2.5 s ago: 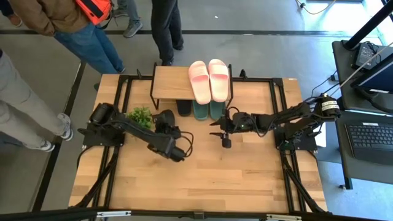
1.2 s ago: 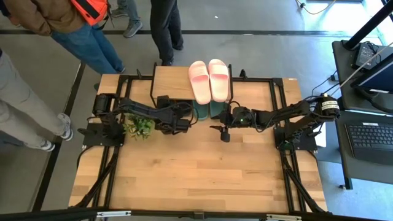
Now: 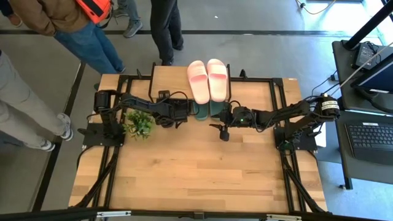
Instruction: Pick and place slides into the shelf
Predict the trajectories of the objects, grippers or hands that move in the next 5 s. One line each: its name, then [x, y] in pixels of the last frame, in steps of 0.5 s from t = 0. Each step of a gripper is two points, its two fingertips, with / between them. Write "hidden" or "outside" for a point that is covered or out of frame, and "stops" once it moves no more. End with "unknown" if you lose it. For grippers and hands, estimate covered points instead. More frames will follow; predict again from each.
robot's left gripper: [166, 98]/[166, 99] [167, 98]/[167, 99] [167, 98]/[168, 102] [167, 97]/[168, 102] [168, 100]/[168, 105] [169, 101]/[169, 106] [170, 103]/[170, 108] [170, 103]/[171, 108] [172, 110]/[173, 116] [173, 126]/[174, 132] [170, 126]/[171, 131]

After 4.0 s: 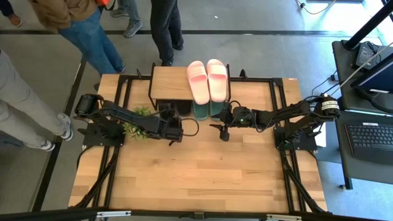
robot's left gripper: [172, 110]/[173, 116] [173, 126]/[174, 132] [170, 126]/[171, 131] [169, 122]/[170, 127] [169, 121]/[170, 126] [169, 123]/[169, 126] [169, 120]/[169, 121] [168, 115]/[168, 116] stops

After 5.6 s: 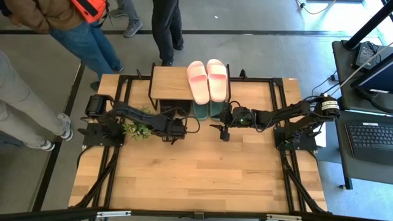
robot's left gripper: [171, 117]/[171, 123] [173, 120]/[174, 125] [175, 131]/[176, 137] [174, 124]/[175, 129] [168, 119]/[170, 124] [168, 119]/[169, 124] [172, 125]/[173, 130] [176, 120]/[176, 126] [164, 114]/[164, 120] [158, 114]/[158, 120] [154, 115]/[154, 121]
robot's right gripper: [210, 125]/[211, 118] [210, 125]/[211, 118] [210, 125]/[211, 118] [210, 125]/[211, 118] [210, 125]/[211, 118] [210, 125]/[211, 118] [210, 125]/[211, 118] [212, 126]/[213, 118] [228, 122]/[229, 114] [237, 122]/[238, 115] [241, 123]/[242, 116]

